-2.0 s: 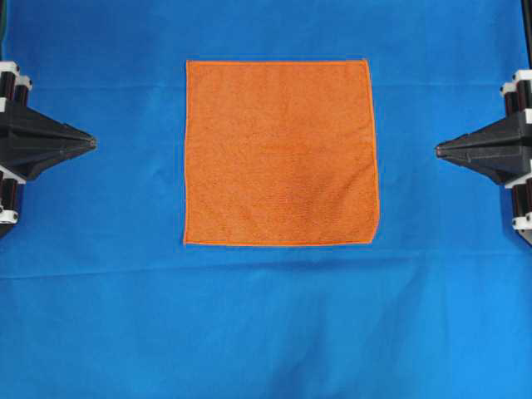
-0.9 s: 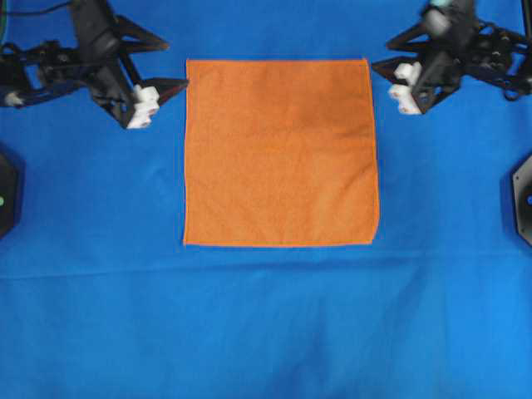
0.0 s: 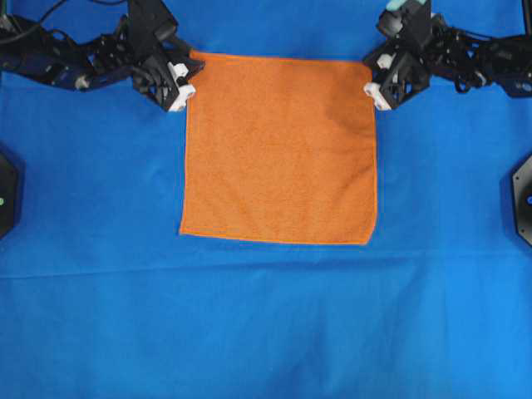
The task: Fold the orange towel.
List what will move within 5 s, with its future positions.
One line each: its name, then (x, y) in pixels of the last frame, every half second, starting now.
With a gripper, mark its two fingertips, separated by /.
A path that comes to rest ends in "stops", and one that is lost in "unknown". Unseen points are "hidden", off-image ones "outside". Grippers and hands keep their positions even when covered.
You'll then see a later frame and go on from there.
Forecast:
orange towel: (279, 150) (279, 148) (278, 145) (278, 146) (278, 169) (278, 190) stops
robot's left gripper: (195, 52)/(205, 66) (202, 69)/(204, 71) (200, 54)/(202, 56) (196, 72)/(197, 74) (189, 150)/(189, 153) (192, 210)/(192, 213) (197, 207)/(197, 219) (194, 173)/(195, 209) (191, 144)/(196, 179) (188, 143)/(195, 174) (187, 159)/(188, 162)
robot's right gripper: (362, 65)/(370, 55) (362, 64)/(370, 54) (358, 42)/(366, 31) (363, 49)/(371, 38) (370, 133)/(375, 120) (372, 201)/(375, 188) (367, 205)/(370, 191) (359, 208)/(367, 163) (355, 166)/(371, 125) (356, 167)/(373, 130) (359, 160)/(364, 146)

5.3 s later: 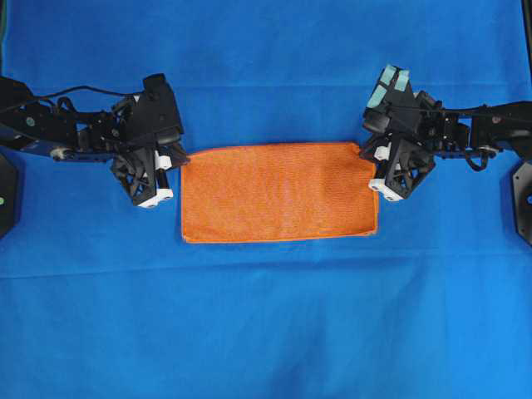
orange towel: (279, 192) (284, 174) (290, 156) (296, 142) (306, 132) (316, 122) (366, 133) (340, 158) (313, 152) (307, 145) (300, 144)
robot's left gripper: (188, 158)/(189, 162) (186, 143)/(187, 147) (187, 126)/(187, 130) (230, 174)/(230, 179) (296, 205)/(296, 210) (317, 207)/(316, 212) (385, 228)/(384, 233) (332, 247)/(332, 252) (292, 243)/(292, 248) (294, 222)/(292, 251) (284, 203)/(280, 248)
robot's right gripper: (359, 162)/(364, 149) (365, 142)/(371, 128) (373, 128)/(379, 113) (359, 67)/(368, 53) (309, 16)/(317, 1) (300, 12)/outside (356, 34)/(365, 19) (314, 61)/(321, 47) (282, 55)/(288, 40) (279, 56)/(289, 27) (282, 64)/(297, 18)

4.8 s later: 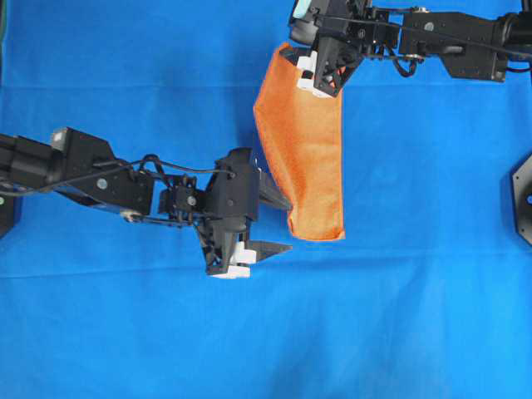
orange towel: (304, 141) (294, 147) (293, 147) (293, 147) (293, 147) (293, 147) (294, 146) (296, 142) (290, 128) stops
robot's left gripper: (294, 208)/(291, 251) (254, 173)/(252, 220) (190, 101)/(198, 145) (184, 98)/(192, 141) (208, 81)/(219, 123) (244, 43)/(261, 76) (253, 47)/(269, 73) (262, 58)/(263, 61) (261, 40)/(263, 43) (259, 34)/(261, 37) (259, 49)/(260, 52)
robot's right gripper: (278, 62)/(292, 16) (303, 65)/(318, 16) (359, 109)/(373, 59) (369, 126)/(382, 78) (358, 104)/(374, 59) (329, 83)/(350, 47) (332, 82)/(352, 52) (339, 78)/(346, 67) (337, 66)/(345, 55) (338, 53)/(346, 42) (335, 65)/(343, 52)

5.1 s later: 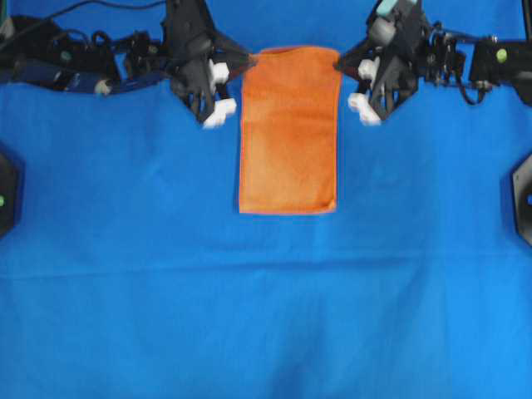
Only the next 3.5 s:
orange towel: (289, 131) (289, 157) (288, 166) stops
robot's left gripper: (257, 63)/(259, 67) (258, 128)/(258, 132) (250, 173)/(250, 177) (248, 176)/(249, 182) (239, 149)/(241, 191) (175, 125)/(176, 173) (99, 120)/(100, 169) (86, 127)/(86, 174)
robot's right gripper: (332, 76)/(339, 62) (337, 137)/(343, 122) (337, 174)/(342, 160) (330, 185)/(340, 158) (323, 188)/(335, 144) (383, 149)/(396, 97) (443, 156)/(453, 104) (441, 170)/(449, 120)

